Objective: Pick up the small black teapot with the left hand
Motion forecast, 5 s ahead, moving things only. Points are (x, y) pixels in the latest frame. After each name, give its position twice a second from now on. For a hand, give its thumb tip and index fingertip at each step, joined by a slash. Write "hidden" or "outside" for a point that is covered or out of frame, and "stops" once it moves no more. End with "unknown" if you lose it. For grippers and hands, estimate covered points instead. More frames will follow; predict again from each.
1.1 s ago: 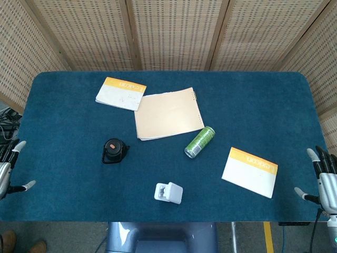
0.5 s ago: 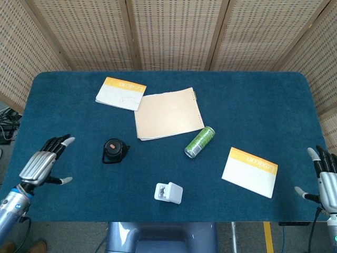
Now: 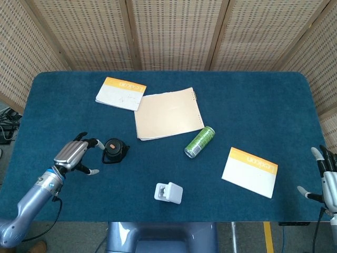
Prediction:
small black teapot: (115, 151) (115, 151) (115, 151) (115, 151) (115, 151) (115, 151) (114, 155) (110, 163) (106, 168) (101, 166) (97, 166)
left robot hand: (99, 171)/(104, 149) (109, 175)/(114, 153) (113, 177)/(118, 155) (114, 180)/(118, 158) (113, 182)/(118, 161) (112, 183)/(117, 163) (110, 182)/(109, 170) (112, 178)/(99, 170) (117, 175)/(95, 168) (106, 168)/(89, 169) (99, 160)/(86, 168)

